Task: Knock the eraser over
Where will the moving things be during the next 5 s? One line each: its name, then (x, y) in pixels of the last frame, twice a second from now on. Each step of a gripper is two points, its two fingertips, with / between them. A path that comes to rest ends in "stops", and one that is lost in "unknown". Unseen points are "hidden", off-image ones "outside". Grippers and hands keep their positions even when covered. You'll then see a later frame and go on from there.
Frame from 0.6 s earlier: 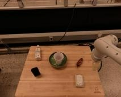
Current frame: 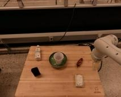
robot's right gripper: (93, 70)/(89, 56) (93, 70)/(89, 56) (93, 70)/(89, 56) (88, 71)/(84, 57) (85, 72)/(81, 58) (78, 74)/(73, 60) (72, 75)/(67, 61) (66, 77)/(60, 63) (60, 77)/(55, 67) (57, 75)/(54, 70) (51, 74)/(50, 73)

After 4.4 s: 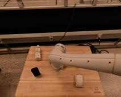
robot's right gripper: (58, 75)/(54, 69) (52, 74)/(51, 73) (46, 75)/(45, 73) (42, 75)/(41, 74) (40, 75)/(39, 73) (39, 74)/(38, 73) (37, 74)/(36, 73) stops

